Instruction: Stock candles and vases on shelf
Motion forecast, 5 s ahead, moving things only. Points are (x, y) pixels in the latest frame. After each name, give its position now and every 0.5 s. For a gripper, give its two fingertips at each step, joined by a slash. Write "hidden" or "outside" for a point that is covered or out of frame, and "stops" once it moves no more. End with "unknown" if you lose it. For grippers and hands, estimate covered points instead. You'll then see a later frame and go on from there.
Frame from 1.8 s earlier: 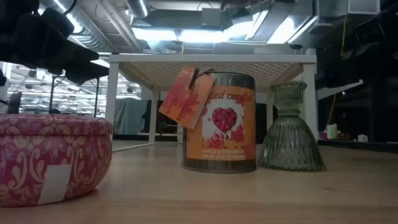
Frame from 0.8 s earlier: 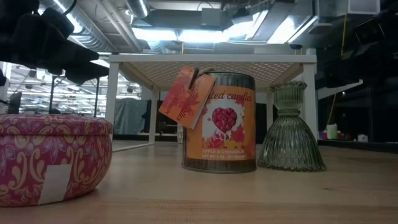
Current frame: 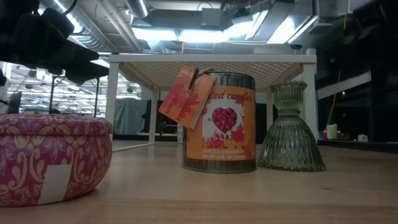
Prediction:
robot's right gripper: (333, 53)/(333, 53) (365, 25)/(365, 25) outside outside outside outside outside outside outside outside outside

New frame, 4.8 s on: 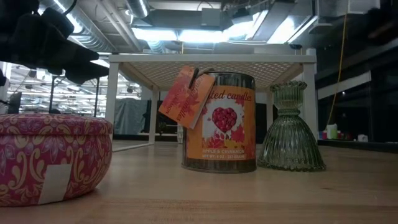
clear ribbed glass vase: hidden hidden (305, 10) (263, 35) (258, 56) (260, 59) stops
robot's right gripper: outside outside outside (270, 27)/(269, 27) (262, 49)/(261, 49) (265, 49)/(262, 49) (264, 42)/(261, 43) outside/(274, 3) outside outside outside

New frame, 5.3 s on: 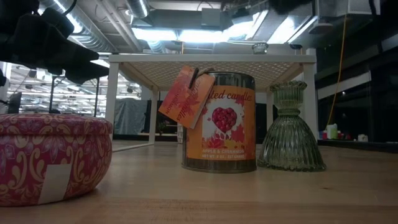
green ribbed glass vase: (290, 127) (290, 127) (290, 127) (291, 127) (293, 127) (292, 101) (306, 38) (288, 12) (276, 15) (272, 29) (269, 43)
robot's right gripper: (303, 4)/(282, 16) (304, 80)/(286, 82) (306, 89)/(290, 89) (304, 97)/(288, 97) (303, 98)/(295, 98) (294, 67)/(290, 67) outside outside outside (270, 3)/(270, 4) (272, 29)/(271, 29)

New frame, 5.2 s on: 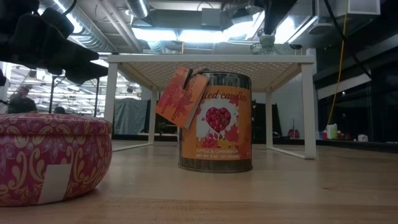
robot's right gripper: (269, 34)/(269, 35) (268, 35)/(267, 36) (268, 36)/(266, 37) (266, 16)/(264, 20) outside outside outside outside outside outside outside

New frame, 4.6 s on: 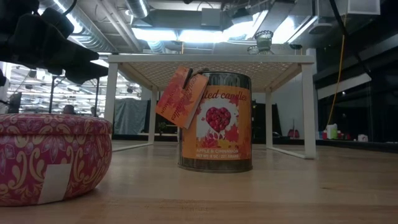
robot's left gripper: (112, 72)/(98, 59) (110, 72)/(91, 55) (93, 61)/(51, 35) (99, 62)/(68, 31) (99, 62)/(67, 32) (97, 62)/(65, 29) (95, 73)/(69, 44) (94, 77)/(66, 49) (92, 62)/(59, 32) (43, 75)/(17, 53) (11, 80)/outside

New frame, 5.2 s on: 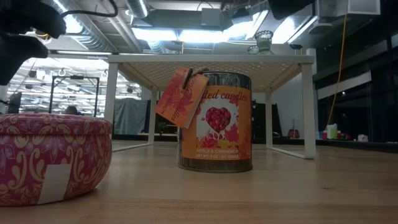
clear ribbed glass vase: hidden hidden hidden (5, 108) (30, 61) (83, 27) (143, 21) (181, 33) (186, 38) stops
robot's left gripper: (2, 85)/outside outside outside (5, 86)/(4, 85) (28, 41)/(27, 40) (79, 3)/(78, 1) (141, 2)/(141, 0) (178, 29)/(178, 28) (180, 35)/(181, 28) (195, 22)/(196, 13) outside
robot's right gripper: outside (297, 1)/(277, 11) outside outside outside outside outside outside outside outside outside

